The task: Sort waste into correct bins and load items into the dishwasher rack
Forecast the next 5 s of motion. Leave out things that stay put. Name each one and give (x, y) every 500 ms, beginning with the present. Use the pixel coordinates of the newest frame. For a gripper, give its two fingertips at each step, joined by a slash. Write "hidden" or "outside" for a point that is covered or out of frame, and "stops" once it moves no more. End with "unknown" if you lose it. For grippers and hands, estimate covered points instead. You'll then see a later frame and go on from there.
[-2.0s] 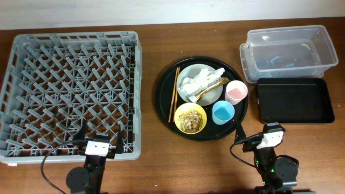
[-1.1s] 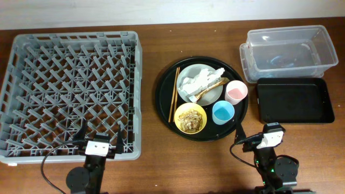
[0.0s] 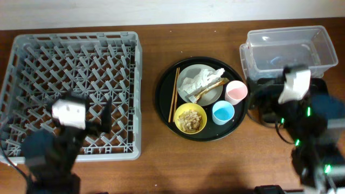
crumpled white napkin: (201, 81) (201, 81) (200, 81) (198, 80) (293, 31) (277, 54) stops
gold wrapper: (209, 90) (209, 90) (208, 90) (205, 87) (294, 44) (288, 67) stops
yellow bowl: (190, 118) (190, 118) (190, 118) (190, 118) (190, 118) (190, 118) (190, 118) (194, 118) (203, 81) (285, 89) (289, 87)
food scraps: (190, 121) (190, 121) (190, 121) (190, 121) (190, 121) (190, 121) (190, 121) (194, 121) (203, 85) (288, 92) (292, 98)
robot's left gripper: (74, 89)/(109, 98) (93, 82)/(118, 85) (93, 79)/(118, 83) (93, 79)/(118, 83) (93, 79)/(118, 83) (93, 80)/(118, 83) (68, 93)/(94, 86) stops
robot's right gripper: (247, 80)/(280, 73) (192, 60)/(210, 61) (191, 77)/(210, 86) (201, 84)/(201, 84) (293, 40)/(294, 40) (244, 45)/(264, 53) (172, 117)/(187, 113) (180, 124)/(180, 124) (187, 81)/(187, 81) (269, 83)/(270, 83) (284, 87)/(284, 87)

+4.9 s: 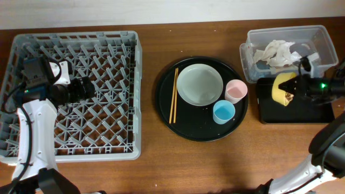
yellow bowl: (284, 88) (309, 80) (309, 77) (297, 82) (252, 96) (194, 113) (194, 115) (194, 117) stops
food scraps: (289, 95) (300, 109) stops
robot's left gripper: (68, 94)/(94, 88) (68, 95)/(94, 88) (68, 95)/(94, 88) (68, 95)/(94, 88) (68, 95)/(94, 88) (68, 94)/(94, 88) (68, 94)/(94, 88) (73, 91)/(100, 86) stops
robot's right gripper: (279, 87)/(279, 87) (309, 80)/(309, 80) (311, 77)/(311, 77) (308, 79)/(307, 79) (217, 70)/(217, 70) (178, 115)/(179, 115) (174, 121)/(182, 118) (202, 65)/(217, 64) (169, 92)/(180, 90) (166, 104)/(175, 102) (170, 107)/(172, 107)

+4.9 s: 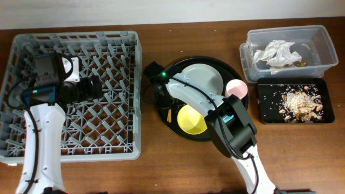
yellow bowl: (192, 119) (195, 117) (197, 116) (197, 116) (197, 116) (197, 117) (199, 116) stops
wooden chopstick: (171, 95) (170, 85) (170, 80) hidden (127, 73) (128, 82) stops
wooden chopstick: (173, 95) (175, 96) (176, 96) (176, 96) (176, 96) (176, 96) (173, 97) (147, 74) (128, 67) (131, 84) (132, 84)
pale grey plate: (200, 85) (199, 83) (199, 82) (199, 82) (199, 82) (199, 82) (196, 80) stops
blue cup: (223, 112) hidden hidden (226, 106) (226, 106) hidden (226, 102) (226, 99) stops
pink cup: (236, 92) (235, 87) (235, 85) (235, 85) (235, 85) (235, 85) (233, 80) (231, 77) stops
round black tray: (202, 99) (202, 97) (202, 96) (202, 96) (202, 96) (202, 96) (200, 93) stops
robot's right gripper: (170, 107)/(172, 106) (176, 106)/(176, 106) (175, 80)/(176, 80) (136, 67)/(136, 67) (116, 85)/(131, 84) (172, 104)/(183, 101) (173, 109)/(174, 109) (149, 78)/(150, 78) (119, 81)/(128, 82) (168, 64)/(183, 63) (232, 69)/(249, 72)

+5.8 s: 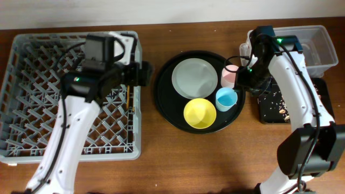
yellow bowl: (199, 113) (197, 113) (195, 113) (193, 113) (189, 106) (185, 98) (126, 60) (69, 47) (66, 45) (76, 46) (90, 47)
robot's left gripper: (125, 64)/(151, 69) (175, 88)/(194, 98) (179, 105)/(196, 111) (164, 100)/(180, 108) (172, 106)/(181, 109) (176, 104)/(176, 104) (86, 52)/(86, 52) (48, 46)/(48, 46) (75, 46)/(75, 46) (71, 49)/(71, 49) (84, 55)/(90, 55)

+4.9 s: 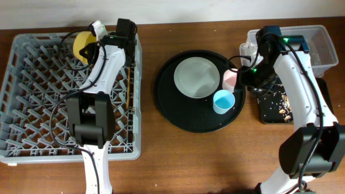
yellow bowl: (85, 46) (112, 50) (111, 54) stops
pale grey plate: (197, 78) (197, 78) (197, 78) (197, 78) (197, 78) (197, 78) (176, 54) (145, 52) (105, 65) (82, 75) (80, 77)
robot's left gripper: (83, 54)/(83, 54) (106, 58)/(119, 60) (100, 56)/(123, 60) (133, 41)/(154, 45) (175, 68)/(187, 70) (175, 81)/(182, 81) (170, 66)/(170, 66) (68, 48)/(68, 48) (54, 52)/(54, 52) (67, 57)/(78, 61) (49, 25)/(83, 30)
robot's right gripper: (235, 90)/(250, 94) (235, 90)/(250, 93) (235, 90)/(250, 93) (237, 88)/(254, 93) (248, 85)/(263, 92) (248, 86)/(263, 92) (248, 86)/(263, 92) (248, 86)/(263, 92) (248, 85)/(263, 91) (248, 86)/(263, 91) (244, 86)/(260, 91)

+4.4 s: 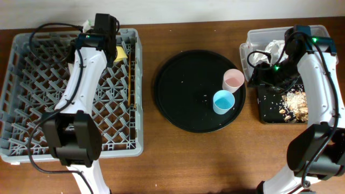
blue cup: (224, 102) (224, 102) (224, 102) (224, 102) (221, 98) (202, 79) (185, 64) (151, 77) (117, 90) (119, 88) (123, 92)
robot's left gripper: (71, 59)/(71, 59) (44, 27)/(74, 35) (130, 54)/(156, 57) (167, 70)/(189, 73) (163, 71)/(185, 73) (168, 56)/(170, 52) (188, 61)/(187, 60) (141, 55)/(148, 55) (105, 86)/(120, 86) (113, 84)/(127, 85) (111, 86)/(132, 87)
robot's right gripper: (248, 85)/(263, 91) (248, 86)/(263, 91) (236, 87)/(250, 91) (230, 91)/(242, 94) (232, 105)/(232, 105) (212, 66)/(212, 66) (197, 63)/(197, 63) (218, 60)/(225, 66) (216, 72)/(232, 78) stops

